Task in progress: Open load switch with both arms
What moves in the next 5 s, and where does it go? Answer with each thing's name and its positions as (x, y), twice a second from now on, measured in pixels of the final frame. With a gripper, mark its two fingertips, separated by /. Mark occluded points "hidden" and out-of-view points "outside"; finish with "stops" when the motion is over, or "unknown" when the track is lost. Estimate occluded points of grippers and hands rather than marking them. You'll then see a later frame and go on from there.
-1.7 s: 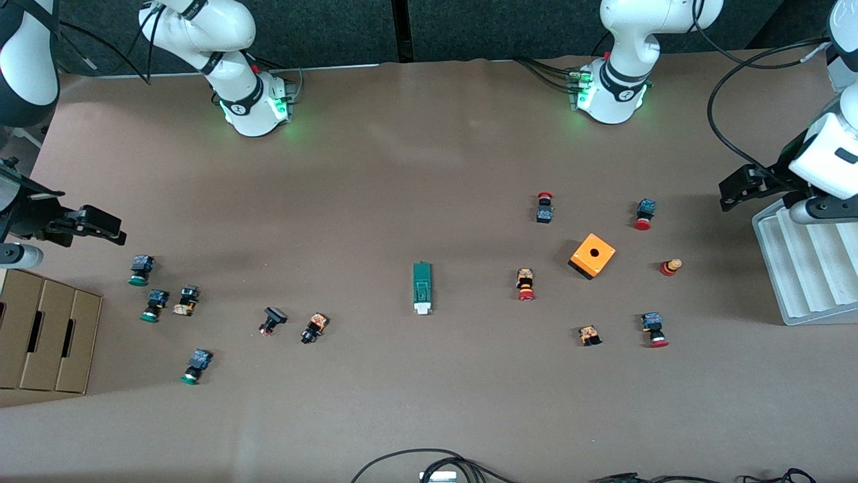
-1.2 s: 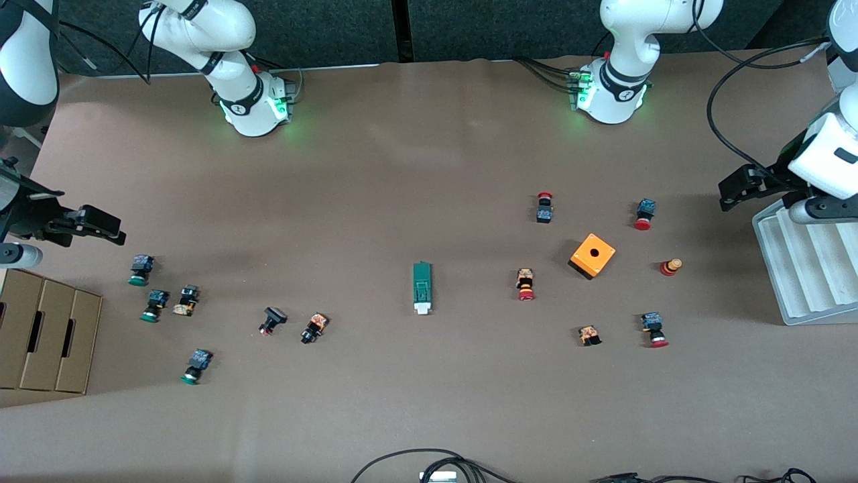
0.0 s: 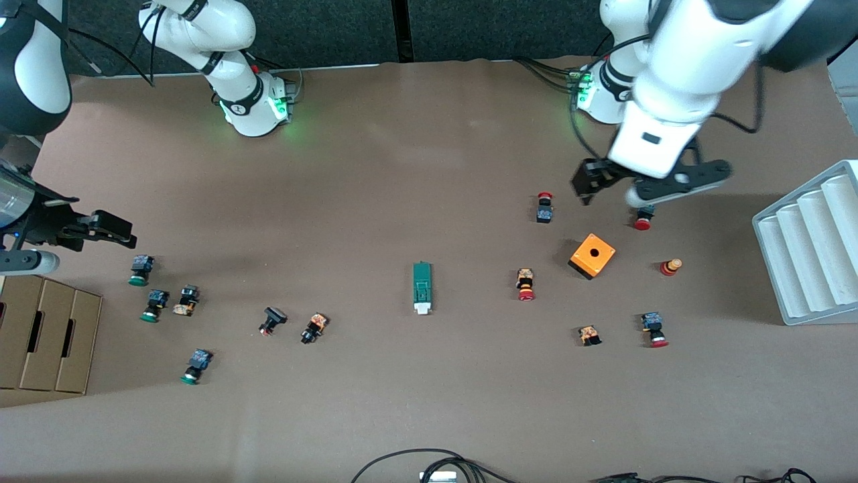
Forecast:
robot's left gripper: (587, 201)/(636, 188) (521, 210)/(566, 196) (470, 221)/(513, 207) (427, 228)/(467, 217) (401, 233)/(442, 230) (397, 251)/(433, 248) (395, 257)/(429, 256) (404, 271)/(437, 269) (409, 274)/(439, 274) (408, 276)/(433, 276) (407, 277)/(432, 278)
robot's right gripper: (83, 247)/(132, 244) (99, 255)/(146, 252) (103, 261)/(149, 259) (108, 281)/(154, 273) (133, 302)/(174, 284) (167, 325)/(205, 298) (221, 336)/(251, 302) (265, 346)/(284, 306) (321, 354)/(333, 315) (363, 342)/(369, 305) (385, 336)/(388, 301)

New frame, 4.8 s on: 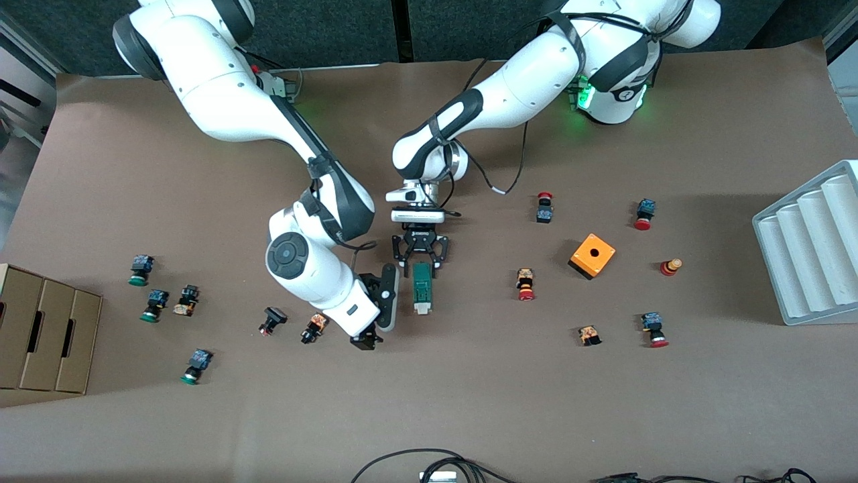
robot's right gripper: (378, 340)/(382, 303) (394, 336)/(396, 301) (406, 335)/(409, 300) (411, 331)/(414, 295) (417, 324)/(420, 290) (416, 324)/(419, 292) (416, 323)/(419, 294) (419, 322)/(421, 296) (419, 321)/(422, 298) stops

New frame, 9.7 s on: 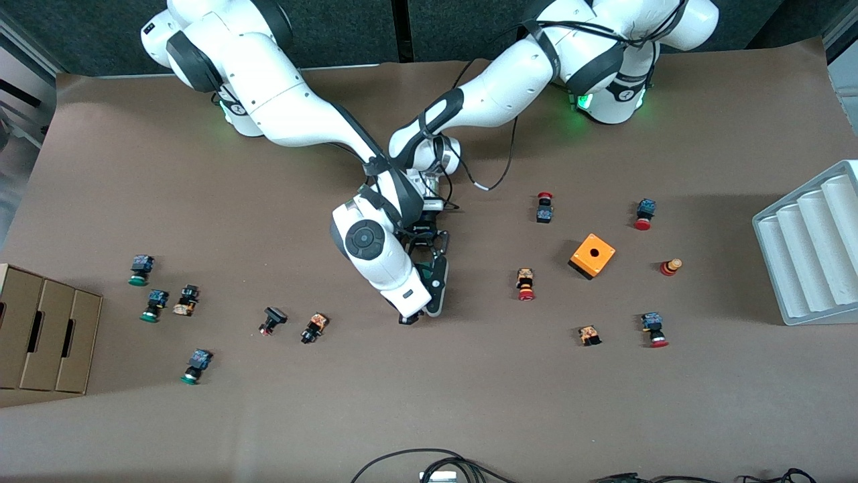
robot's right gripper: (420, 313)/(421, 303) (419, 311)/(421, 301) (418, 307)/(420, 297) (417, 297)/(419, 287) (417, 294)/(419, 284) (417, 292)/(419, 282) (417, 289)/(419, 279) (419, 286)/(421, 276) (419, 284)/(421, 275) (419, 281)/(420, 273) (422, 276)/(424, 268)

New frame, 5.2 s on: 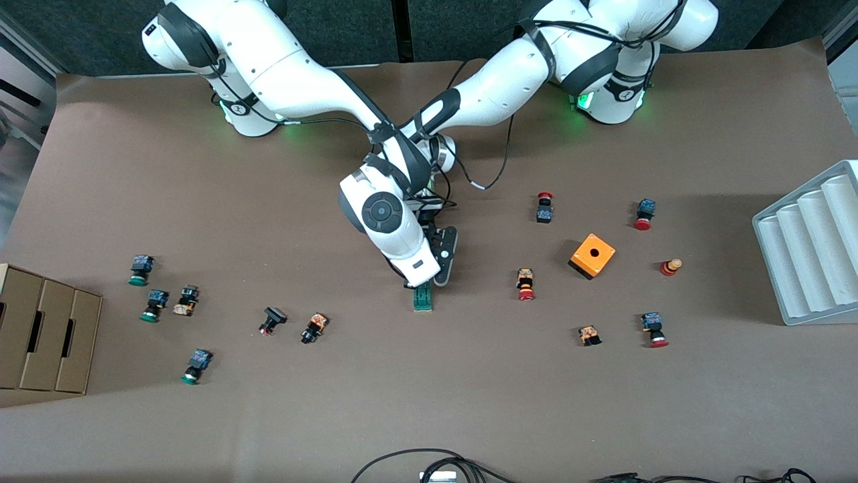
robot's right gripper: (422, 275)/(424, 267) (420, 275)/(422, 267) (419, 275)/(421, 267) (418, 274)/(420, 266) (418, 274)/(420, 266) (418, 274)/(420, 266) (419, 275)/(421, 266) (419, 278)/(423, 260) (409, 270)/(418, 234) (395, 259)/(415, 223) (352, 265)/(384, 231)

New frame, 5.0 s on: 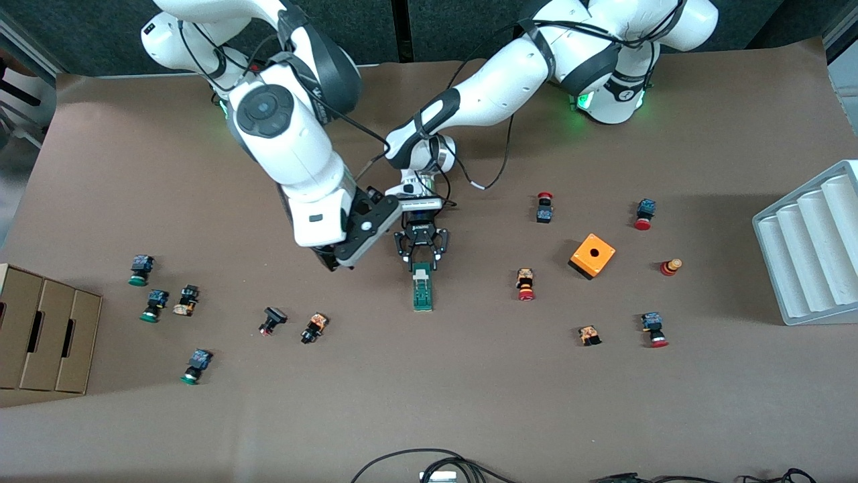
robot's left gripper: (412, 273)/(434, 271) (412, 273)/(434, 271) (412, 273)/(434, 271) (411, 273)/(435, 271) (412, 273)/(436, 270) (406, 270)/(431, 265) (405, 272)/(432, 265) (408, 266)/(439, 258) (418, 252)/(457, 249) (472, 246)/(518, 247) (557, 235)/(610, 235)
robot's right gripper: (351, 265)/(383, 231) (305, 277)/(347, 248) (243, 283)/(289, 262) (198, 288)/(245, 273) (138, 287)/(187, 279) (115, 286)/(165, 279) (78, 284)/(128, 283) (58, 281)/(105, 284) (66, 283)/(113, 284) (73, 284)/(119, 286) (69, 273)/(116, 278)

